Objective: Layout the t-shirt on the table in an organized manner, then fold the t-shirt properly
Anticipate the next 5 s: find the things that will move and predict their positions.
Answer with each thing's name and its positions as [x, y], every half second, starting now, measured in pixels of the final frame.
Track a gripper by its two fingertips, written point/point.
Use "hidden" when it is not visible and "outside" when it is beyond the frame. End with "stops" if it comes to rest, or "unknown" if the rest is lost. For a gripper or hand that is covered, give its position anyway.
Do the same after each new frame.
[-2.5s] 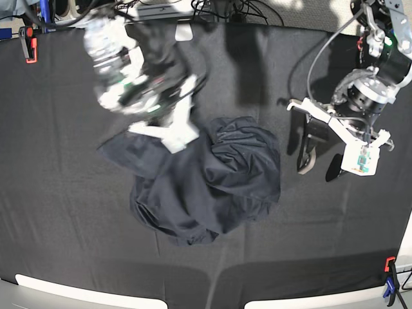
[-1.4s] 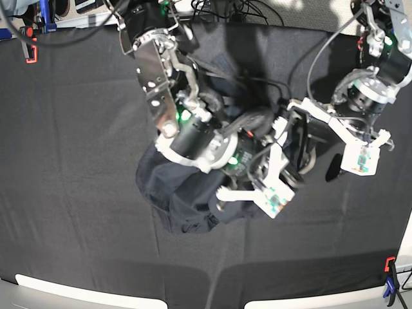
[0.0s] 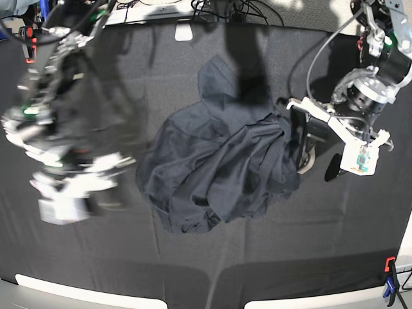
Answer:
dark navy t-shirt: [218, 158] [218, 158] [216, 157] [214, 156] [213, 155] [212, 154] [212, 154] [192, 151] [168, 148] [144, 145] [126, 141]
robot's left gripper: [322, 177]/[299, 168] [322, 177]/[299, 168] [322, 177]/[299, 168] [322, 177]/[299, 168] [296, 161]/[275, 153] [265, 141]/[246, 132] [268, 136]/[249, 129] [282, 139]/[282, 139] [275, 101]/[274, 101] [257, 90]/[257, 90] [262, 153]/[249, 147]
robot's right gripper: [109, 201]/[88, 204] [129, 173]/[115, 170] [162, 170]/[148, 166] [168, 165]/[167, 165] [140, 150]/[140, 150] [139, 150]/[139, 150] [140, 150]/[139, 150] [117, 148]/[116, 148] [60, 145]/[60, 145] outside outside

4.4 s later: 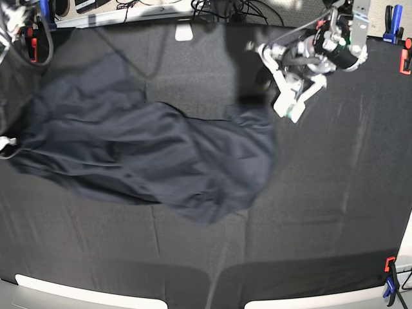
dark navy t-shirt: [148, 145] [130, 142] [111, 139] [100, 136] [100, 136] [100, 135] [102, 135] stops
robot's left gripper: [258, 86]/[257, 86] [262, 143]/[249, 137] [258, 157]/[245, 152] [206, 173]/[195, 169] [189, 157]/[180, 154] [178, 138]/[178, 138] [178, 158]/[178, 158] [218, 166]/[206, 161] [218, 166]/[205, 162] [216, 146]/[204, 143] [197, 138]/[188, 135]
robot's right gripper: [6, 151]/[6, 151] outside outside outside outside outside outside outside stops

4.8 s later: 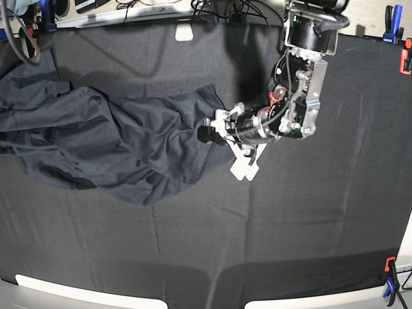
dark navy t-shirt: [104, 134] [104, 133] [104, 133] [111, 130] [120, 127] [122, 128] [122, 130] [121, 131] [135, 127] [165, 109] [167, 108]
robot's left gripper: [211, 135]/[200, 132] [197, 132]/[188, 129] [200, 114]/[200, 114] [244, 109]/[244, 109] [243, 67]/[243, 67] [235, 83]/[235, 83] [234, 87]/[234, 87] [241, 117]/[240, 117] [300, 116]/[299, 115] [329, 72]/[328, 71] [336, 76]/[322, 66]
robot's right gripper: outside outside outside outside outside [14, 175]/[4, 172] [73, 170]/[58, 174] [141, 80]/[123, 92] [174, 59]/[157, 74] [179, 59]/[162, 74] [179, 58]/[162, 74]

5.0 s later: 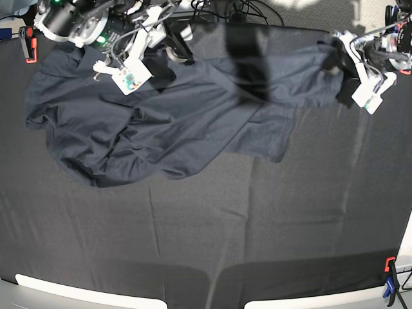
dark navy t-shirt: [167, 108] [167, 108] [167, 108] [167, 108] [167, 108] [167, 109] [169, 111] [174, 114] [174, 114] [174, 114] [176, 124]
robot's left gripper: [336, 76]/[322, 66] [335, 104]/[319, 93] [328, 172]/[313, 167] [302, 163]/[290, 164] [266, 145]/[253, 142] [260, 141]/[260, 141] [271, 189]/[271, 189] [271, 190]/[270, 190] [271, 190]/[271, 190] [271, 190]/[270, 190] [292, 198]/[291, 198]
robot's right gripper: [179, 58]/[162, 74] [179, 59]/[162, 74] [179, 58]/[163, 74] [179, 58]/[163, 74] [179, 58]/[163, 74] [174, 72]/[156, 87] [100, 144]/[79, 153] [81, 167]/[65, 173] [98, 180]/[85, 187] [100, 170]/[88, 178] [84, 199]/[83, 200]

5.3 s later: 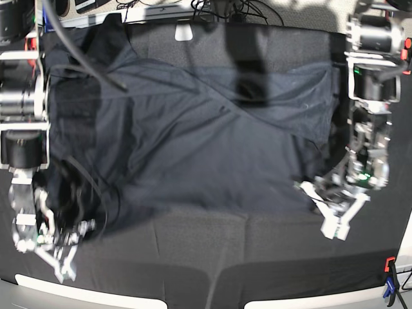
dark navy t-shirt: [176, 136] [178, 157] [183, 164] [185, 174] [184, 177] [184, 179] [184, 180] [183, 178] [181, 177] stops
robot's left gripper: [315, 208]/[315, 208] [340, 221]/[340, 221] [346, 229]/[345, 229] [335, 243]/[334, 243] [335, 248]/[334, 248] [335, 250]/[335, 250] [340, 257]/[330, 256] [348, 256]/[337, 256] [348, 256]/[337, 256] [348, 256]/[337, 256] [326, 250]/[316, 248]
robot's right gripper: [73, 235]/[72, 235] [63, 260]/[62, 260] [84, 266]/[83, 266] [77, 281]/[76, 282] [77, 285]/[76, 285] [77, 286]/[76, 286] [82, 289]/[73, 291] [78, 292]/[69, 293] [81, 282]/[65, 287] [85, 294]/[68, 293] [96, 285]/[81, 286]

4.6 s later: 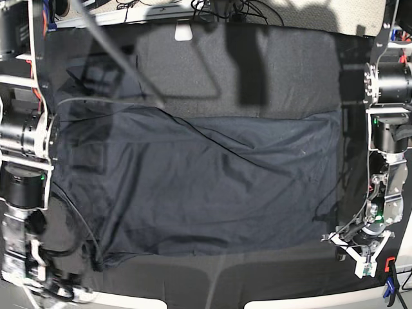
robot's left gripper: [348, 256]/[337, 256] [325, 249]/[314, 247] [314, 195]/[304, 191] [321, 193]/[312, 190] [320, 185]/[310, 183] [315, 170]/[306, 168] [310, 174]/[302, 172] [306, 171]/[306, 171] stops
robot's right gripper: [77, 292]/[60, 290] [98, 274]/[83, 274] [115, 203]/[99, 210] [107, 144]/[90, 154] [130, 133]/[112, 143] [130, 134]/[112, 144] [130, 134]/[112, 144] [127, 101]/[109, 114] [80, 27]/[67, 46] [69, 33]/[59, 51] [93, 46]/[85, 62]

